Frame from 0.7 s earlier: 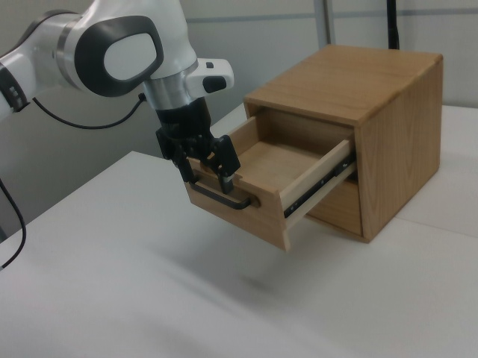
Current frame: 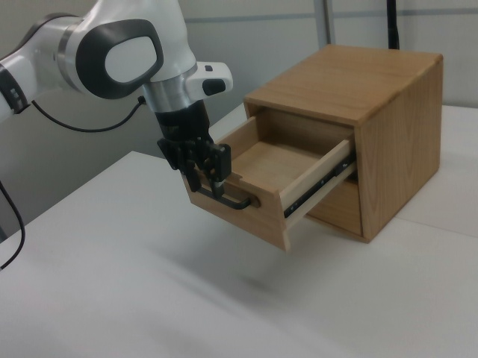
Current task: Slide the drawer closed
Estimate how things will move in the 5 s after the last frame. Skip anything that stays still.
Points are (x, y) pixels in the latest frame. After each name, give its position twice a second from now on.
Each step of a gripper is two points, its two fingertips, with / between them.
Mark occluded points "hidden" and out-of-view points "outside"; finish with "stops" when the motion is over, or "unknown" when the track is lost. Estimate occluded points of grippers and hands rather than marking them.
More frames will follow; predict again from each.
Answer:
wooden drawer with black handle: (272, 174) (272, 174) (272, 174) (277, 169) (290, 159) (303, 148) (315, 138) (324, 131) (332, 124) stops
gripper: (221, 195)/(198, 189) (208, 200)/(206, 200) (196, 217)/(196, 217) (229, 216)/(228, 216) (244, 197)/(244, 197) (260, 180)/(260, 180) (277, 166)/(277, 166) (292, 157)/(292, 157) (301, 151)/(300, 151) (302, 154)/(302, 154) (273, 184)/(273, 184)

